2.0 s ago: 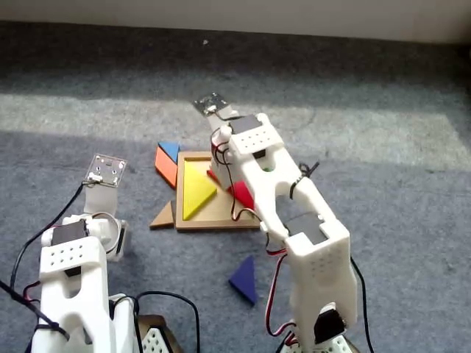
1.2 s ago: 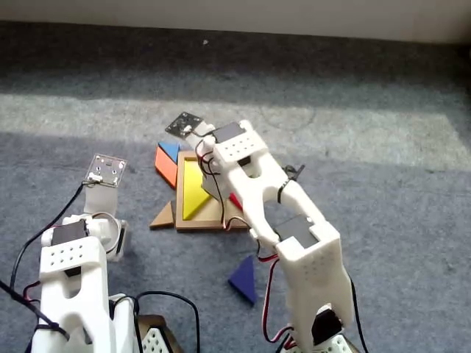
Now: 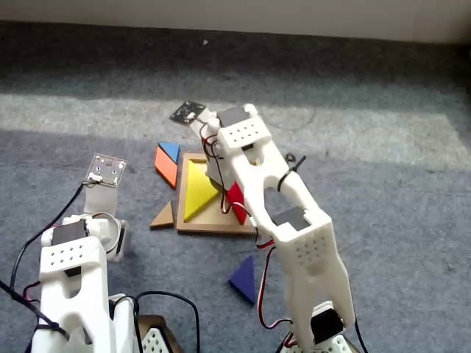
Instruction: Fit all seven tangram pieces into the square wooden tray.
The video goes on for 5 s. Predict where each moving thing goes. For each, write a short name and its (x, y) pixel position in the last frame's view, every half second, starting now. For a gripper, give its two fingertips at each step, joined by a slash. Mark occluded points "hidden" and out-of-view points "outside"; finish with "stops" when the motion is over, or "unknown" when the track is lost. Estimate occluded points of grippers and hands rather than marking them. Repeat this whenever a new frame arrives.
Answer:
square wooden tray: (219, 194) (221, 200) (224, 207) stops
large red triangle: (235, 192) (233, 201) (222, 217) (217, 226) stops
green square: hidden hidden (288, 179) (288, 179) (288, 179) (288, 179) (289, 180) (291, 181) (293, 182) (279, 192) (261, 204)
right gripper: (222, 192)/(238, 182) (215, 199)/(232, 188) (197, 208)/(215, 196) (206, 192)/(223, 182) (248, 179)/(264, 173) (281, 194)/(299, 189) (283, 196)/(305, 193) (282, 190)/(304, 187) (281, 184)/(304, 182) (266, 194)/(289, 189) (248, 208)/(271, 200)

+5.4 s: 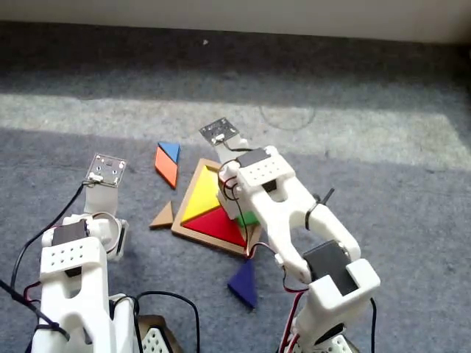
green square: (247, 213) (245, 207) (243, 206) (243, 206) (243, 206) (243, 206) (244, 205) (240, 207) stops
small tan triangle: (163, 218) (163, 218) (163, 218) (163, 218) (163, 218) (163, 218) (162, 217) (156, 215) (152, 213) stops
left gripper: (107, 254)/(116, 257) (107, 254)/(116, 257) (107, 254)/(116, 257) (107, 247)/(117, 249) (115, 215)/(129, 221) (146, 206)/(172, 224) (150, 208)/(178, 226) (141, 201)/(167, 218) (134, 198)/(159, 214) (138, 205)/(160, 220) (140, 205)/(157, 215)
right gripper: (234, 218)/(256, 208) (232, 216)/(255, 205) (237, 219)/(262, 206) (277, 225)/(299, 218) (315, 254)/(331, 253) (318, 273)/(331, 273) (315, 277)/(328, 278) stops

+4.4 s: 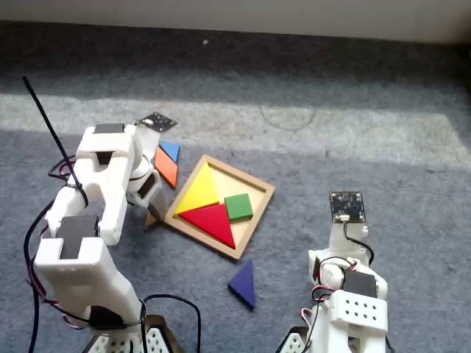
small tan triangle: (152, 214) (149, 214) (143, 215) (173, 204) (219, 218) (221, 227) (228, 227) (230, 228) (238, 230) stops
left gripper: (138, 204)/(160, 221) (139, 205)/(157, 216) (138, 204)/(152, 213) (169, 196)/(183, 206) (213, 212)/(227, 222) (217, 217)/(232, 227) (213, 208)/(230, 218) (209, 214)/(223, 222) (219, 218)/(233, 226) (218, 215)/(232, 223) (212, 208)/(226, 215)

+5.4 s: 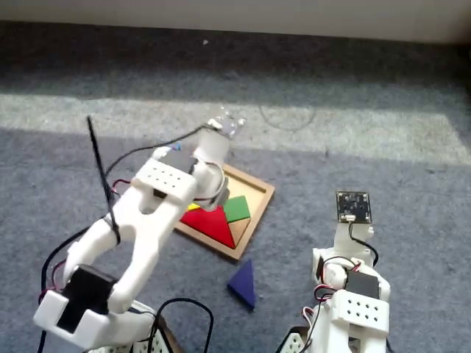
left gripper: (199, 204)/(214, 210) (161, 147)/(185, 151) (159, 148)/(185, 152) (161, 148)/(185, 153) (163, 148)/(183, 152) (168, 147)/(186, 152) (177, 146)/(192, 152) (185, 145)/(197, 152) (170, 157)/(183, 164) (159, 148)/(189, 154) (160, 148)/(189, 155)

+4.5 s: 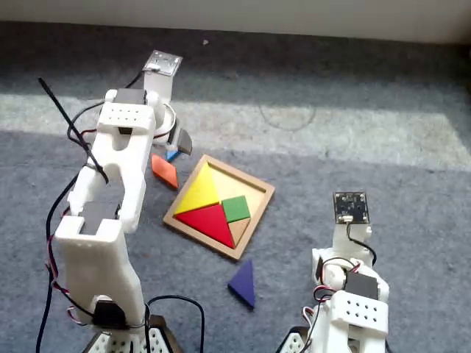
small blue triangle: (171, 151) (172, 151) (172, 151) (173, 152) (174, 152) (174, 152) (174, 152) (186, 150) (199, 149) hidden hidden
left gripper: (159, 148)/(189, 154) (160, 148)/(189, 155) (161, 149)/(190, 156) (163, 149)/(190, 156) (165, 148)/(189, 155) (168, 148)/(188, 154) (168, 148)/(188, 154) (180, 148)/(199, 156) (194, 149)/(210, 158) (205, 167)/(216, 181) (215, 183)/(222, 200)

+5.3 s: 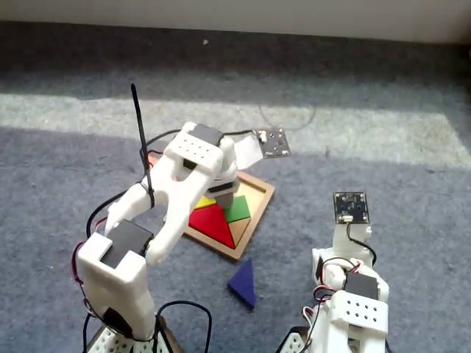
small blue triangle: hidden (227, 187) (227, 187) (228, 188) (230, 190) (231, 191) (232, 193) (224, 196) stops
left gripper: (220, 190)/(226, 207) (218, 176)/(226, 190) (214, 163)/(224, 174) (215, 171)/(222, 182) (221, 174)/(227, 185) (225, 174)/(232, 185) (229, 180)/(235, 191) (222, 176)/(228, 187) (194, 172)/(209, 182) (166, 168)/(190, 177) (149, 165)/(179, 174)

